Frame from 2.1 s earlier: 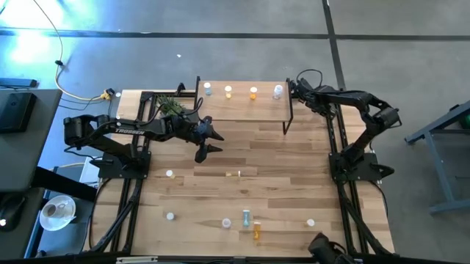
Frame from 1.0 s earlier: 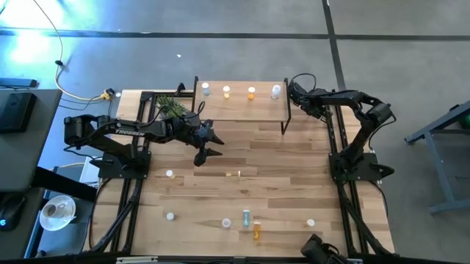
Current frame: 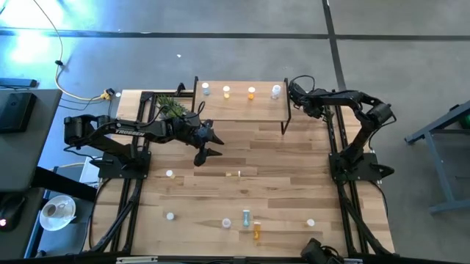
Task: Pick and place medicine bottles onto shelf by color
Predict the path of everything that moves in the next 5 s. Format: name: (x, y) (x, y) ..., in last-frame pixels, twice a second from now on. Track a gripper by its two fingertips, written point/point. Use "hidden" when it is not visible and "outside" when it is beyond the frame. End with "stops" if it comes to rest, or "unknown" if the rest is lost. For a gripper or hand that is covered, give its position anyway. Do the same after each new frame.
robot's right gripper: (314, 111)/(315, 112) (318, 104)/(320, 105) (313, 77)/(315, 78) (318, 48)/(320, 48) (322, 64)/(323, 64) (319, 78)/(321, 78) (316, 84)/(323, 83) (315, 88)/(321, 86) (309, 94)/(314, 91) (309, 93)/(315, 93) (313, 93)/(313, 93)

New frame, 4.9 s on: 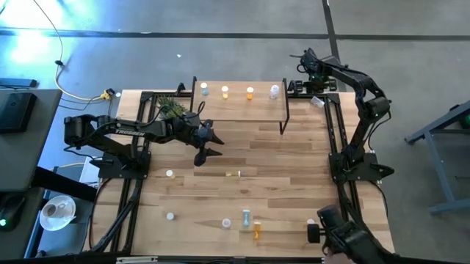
large white medicine bottle: (317, 102) (317, 102) (317, 102) (317, 102) (317, 102) (317, 102) (317, 102) (318, 103) (318, 110) (313, 118) (308, 122)
robot's right gripper: (312, 93)/(313, 93) (313, 94)/(313, 94) (319, 84)/(319, 84) (321, 87)/(321, 87) (310, 83)/(310, 83) (309, 96)/(309, 96) (312, 96)/(312, 96) (314, 95)/(314, 95) (319, 106)/(319, 106) (320, 107)/(320, 107) (320, 94)/(320, 94)

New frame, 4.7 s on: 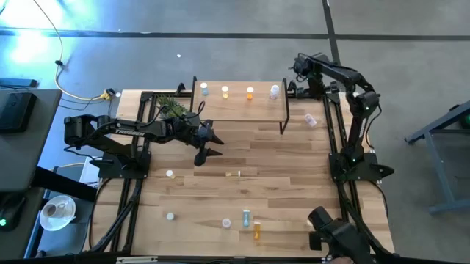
robot's right gripper: (319, 101)/(319, 101) (321, 91)/(321, 91) (319, 101)/(319, 101) (315, 114)/(315, 114) (310, 116)/(310, 116) (308, 115)/(308, 115) (307, 115)/(308, 115) (304, 122)/(312, 122) (305, 124)/(314, 125) (302, 126)/(311, 126) (305, 128)/(309, 127)

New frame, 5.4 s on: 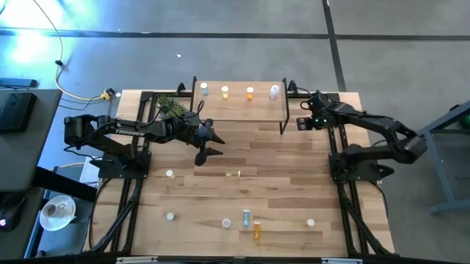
large white medicine bottle: hidden (308, 116) (300, 112) (290, 111) (270, 128) (251, 142) (241, 147) (235, 149) (231, 148) (230, 145) (228, 140)
robot's left gripper: (225, 144)/(223, 153) (227, 141)/(226, 151) (229, 139)/(229, 148) (230, 138)/(230, 145) (230, 139)/(230, 145) (229, 141)/(230, 145) (228, 143)/(229, 147) (225, 150)/(226, 153) (227, 149)/(227, 153) (228, 145)/(228, 149) (228, 144)/(228, 148)
robot's right gripper: (306, 126)/(311, 125) (302, 121)/(307, 120) (297, 115)/(301, 113) (286, 116)/(289, 112) (265, 134)/(266, 128) (252, 144)/(253, 138) (241, 140)/(240, 136) (231, 147)/(229, 145) (230, 141)/(227, 139) stops

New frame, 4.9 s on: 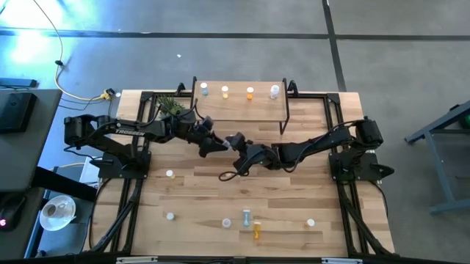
large white medicine bottle: (228, 142) (228, 133) (229, 125) (230, 124) (231, 125) (233, 129) (234, 131) (235, 130) (234, 128) (235, 127) (243, 117)
robot's left gripper: (228, 145)/(228, 148) (228, 135)/(228, 139) (228, 126)/(229, 132) (229, 125)/(231, 130) (232, 125)/(233, 132) (233, 127)/(234, 134) (234, 131)/(235, 138) (234, 129)/(235, 136) (233, 126)/(235, 134) (233, 126)/(235, 134) (231, 122)/(234, 135)
robot's right gripper: (229, 142)/(225, 138) (235, 136)/(233, 129) (238, 124)/(242, 116) (234, 109)/(241, 101) (231, 91)/(240, 82) (231, 125)/(232, 114) (235, 134)/(233, 123) (232, 132)/(232, 120) (232, 131)/(232, 124) (233, 129)/(232, 123) (238, 119)/(239, 113)

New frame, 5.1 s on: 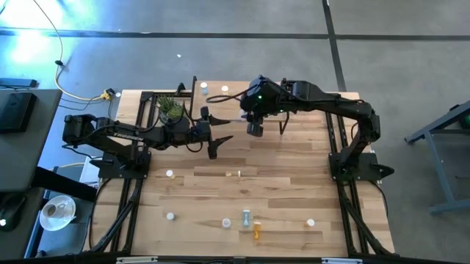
large white medicine bottle: (245, 115) hidden hidden hidden hidden hidden hidden hidden hidden (274, 103) (274, 103)
robot's left gripper: (231, 122)/(234, 135) (223, 118)/(227, 131) (221, 118)/(224, 131) (221, 118)/(224, 131) (221, 118)/(224, 131) (221, 118)/(224, 131) (214, 122)/(217, 134) (203, 138)/(205, 150) (188, 152)/(190, 163) (172, 159)/(176, 168) (168, 163)/(174, 172)
robot's right gripper: (243, 115)/(244, 109) (259, 103)/(261, 98) (271, 106)/(273, 102) (272, 104)/(275, 100) (271, 102)/(274, 98) (271, 103)/(276, 95) (269, 101)/(274, 93) (263, 120)/(266, 111) (256, 138)/(259, 128) (248, 143)/(252, 133) (247, 143)/(251, 133)

